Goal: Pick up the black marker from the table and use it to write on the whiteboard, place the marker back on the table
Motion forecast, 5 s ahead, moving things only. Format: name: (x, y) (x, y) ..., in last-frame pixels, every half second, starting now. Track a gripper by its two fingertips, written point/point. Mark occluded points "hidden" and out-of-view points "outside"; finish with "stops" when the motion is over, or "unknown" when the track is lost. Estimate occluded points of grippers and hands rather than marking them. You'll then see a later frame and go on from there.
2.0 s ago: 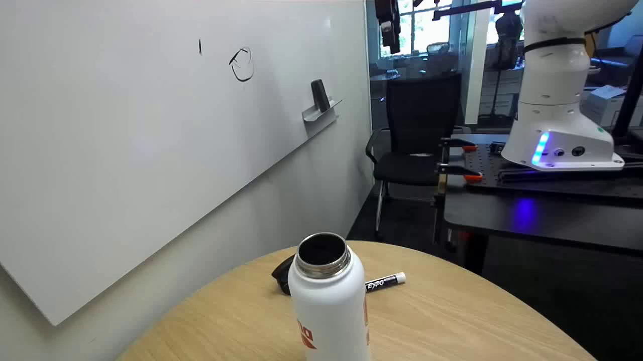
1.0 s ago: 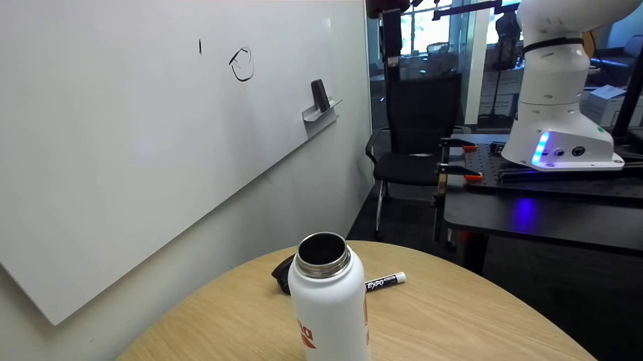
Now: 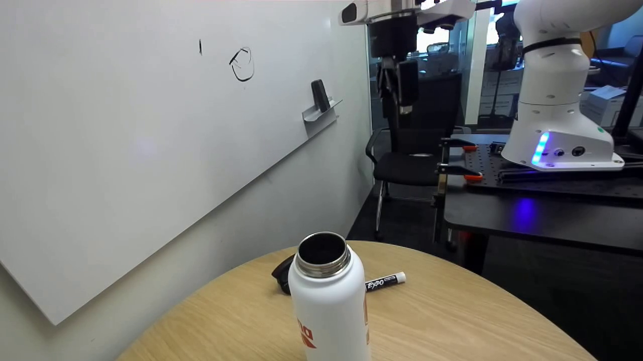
black Expo marker: (376, 285) (376, 285) (376, 285) (376, 285) (376, 285) (376, 285) (376, 285) (376, 284) (372, 278) (369, 239) (368, 195)
gripper: (387, 118)/(403, 127) (376, 168)/(401, 185) (381, 196)/(407, 215) (377, 196)/(401, 216) (381, 218)/(402, 245) (389, 250)/(411, 281) (381, 261)/(403, 292) (378, 267)/(393, 286) (378, 273)/(383, 279) (374, 253)/(378, 259) (375, 185)/(378, 191)

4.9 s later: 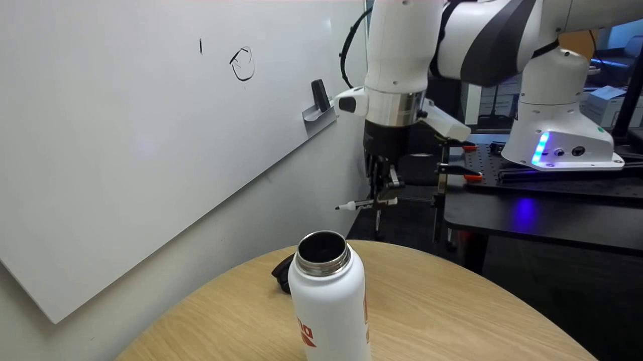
black Expo marker: (367, 205) (370, 170) (357, 164) (327, 126) (298, 88) (286, 60) (264, 29) (228, 14) (207, 7) hidden hidden
gripper: (374, 204)/(377, 210) (379, 171)/(382, 177) (366, 166)/(368, 172) (316, 93)/(314, 97) (297, 78)/(295, 81) (297, 68)/(295, 73) (276, 30)/(273, 35) (237, 18)/(235, 24) (218, 10)/(215, 16) (203, 5)/(200, 11) outside/(195, 0)

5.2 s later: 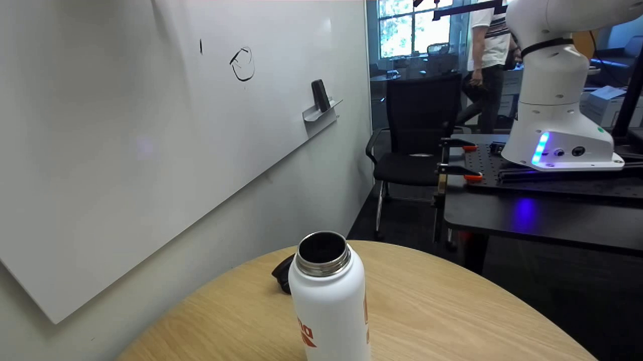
black Expo marker: hidden hidden (168, 9) (181, 13) hidden hidden hidden hidden (264, 126) (270, 140) (281, 164)
gripper: outside outside (181, 14)/(179, 21) (196, 12)/(194, 19) outside outside outside/(181, 6) (207, 0)/(207, 7) (258, 91)/(258, 98) (280, 128)/(280, 135) (284, 143)/(284, 150)

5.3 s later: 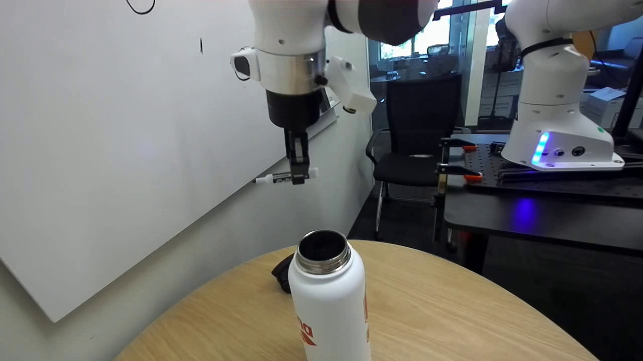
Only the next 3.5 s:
black Expo marker: (286, 176) (344, 206) (352, 208) (372, 237) (389, 268) (392, 282) (399, 293) (397, 287)
gripper: (297, 176)/(298, 183) (350, 207)/(354, 213) (357, 205)/(361, 212) (380, 234)/(384, 240) (398, 264)/(403, 270) (397, 277)/(405, 288) (393, 256)/(420, 285) (411, 219)/(452, 247)

